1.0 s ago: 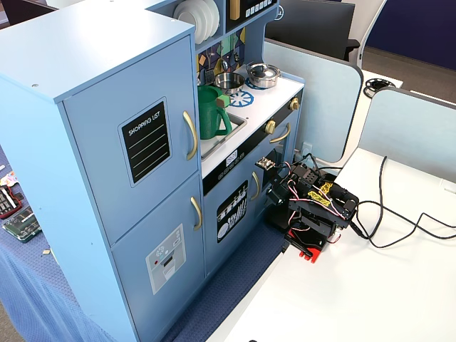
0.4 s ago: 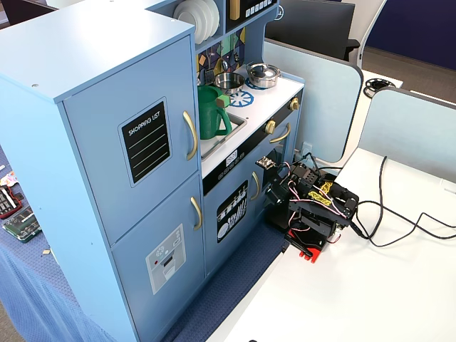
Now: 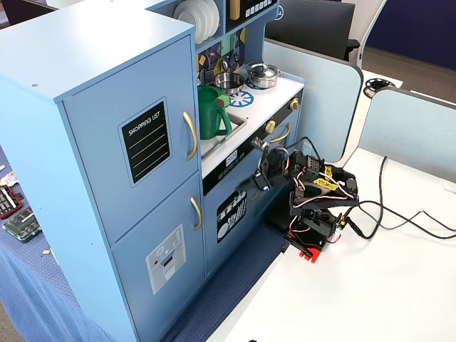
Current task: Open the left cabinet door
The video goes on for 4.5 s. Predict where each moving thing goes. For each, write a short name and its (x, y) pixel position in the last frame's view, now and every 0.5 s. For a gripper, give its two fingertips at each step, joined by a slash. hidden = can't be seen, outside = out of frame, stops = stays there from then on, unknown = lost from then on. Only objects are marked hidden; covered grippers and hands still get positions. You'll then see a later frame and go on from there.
blue cabinet door with shopping list: (138, 135) (138, 135) (138, 135) (139, 136) (145, 139) (153, 144) (152, 143) (156, 148) (164, 158) (167, 162)
gripper: (241, 187)/(241, 187) (214, 150)/(214, 150) (202, 142)/(202, 144) (196, 135)/(195, 138) (195, 144)/(196, 148) (217, 149)/(219, 154) (229, 134)/(229, 138) (218, 131)/(218, 133) (222, 159)/(223, 160) (215, 151)/(215, 151)

